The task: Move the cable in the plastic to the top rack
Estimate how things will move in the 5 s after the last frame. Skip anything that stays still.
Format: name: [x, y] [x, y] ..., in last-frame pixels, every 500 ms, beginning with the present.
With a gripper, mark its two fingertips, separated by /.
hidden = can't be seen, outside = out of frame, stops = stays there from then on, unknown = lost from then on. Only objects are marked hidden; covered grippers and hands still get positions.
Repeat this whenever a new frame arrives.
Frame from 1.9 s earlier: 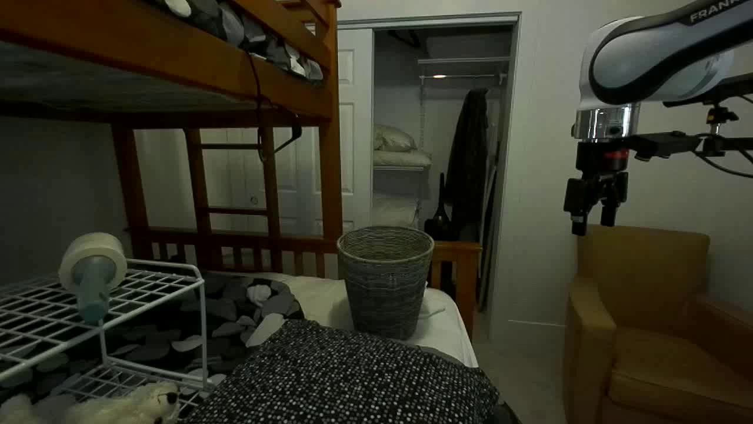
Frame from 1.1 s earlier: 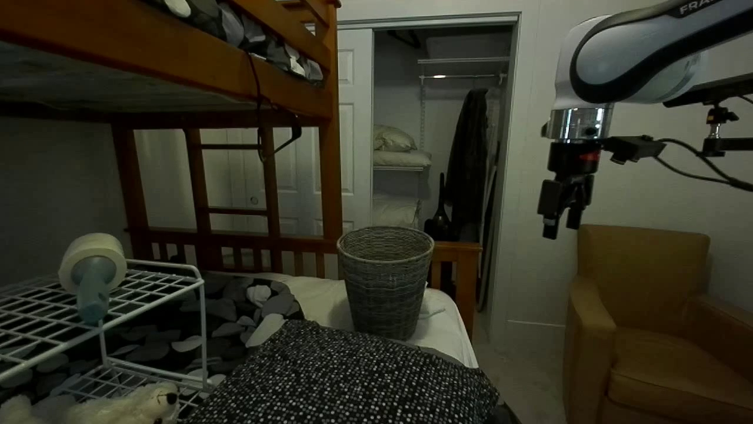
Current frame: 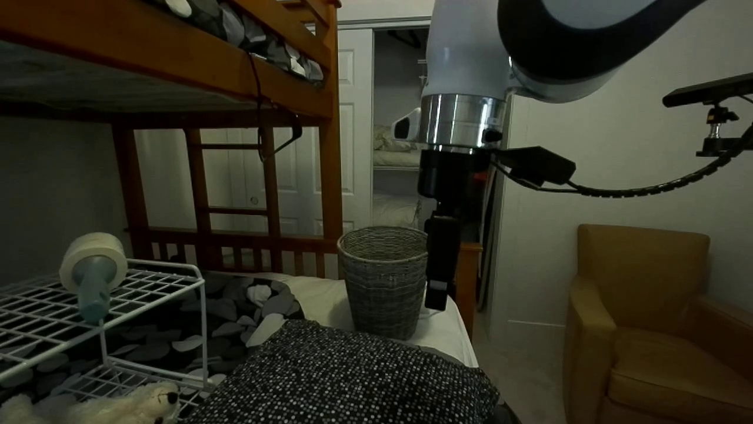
gripper: [438, 275]/[436, 306] [364, 306]/[366, 347] [289, 405]/outside outside outside [325, 359]/[325, 360] [311, 364]/[322, 386] outside outside outside [298, 407]/[301, 412]

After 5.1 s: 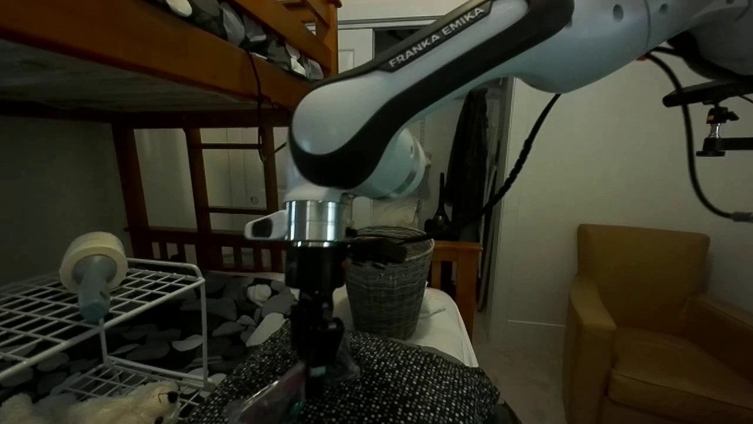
cable in clear plastic bag: [289, 390] [332, 278] [314, 239] [198, 258] [38, 306] [12, 312] hidden hidden hidden hidden hidden
gripper: [312, 390]/[315, 394] [353, 293]/[355, 295] [330, 237]/[330, 238] [235, 283]/[234, 286] outside outside outside outside outside outside outside

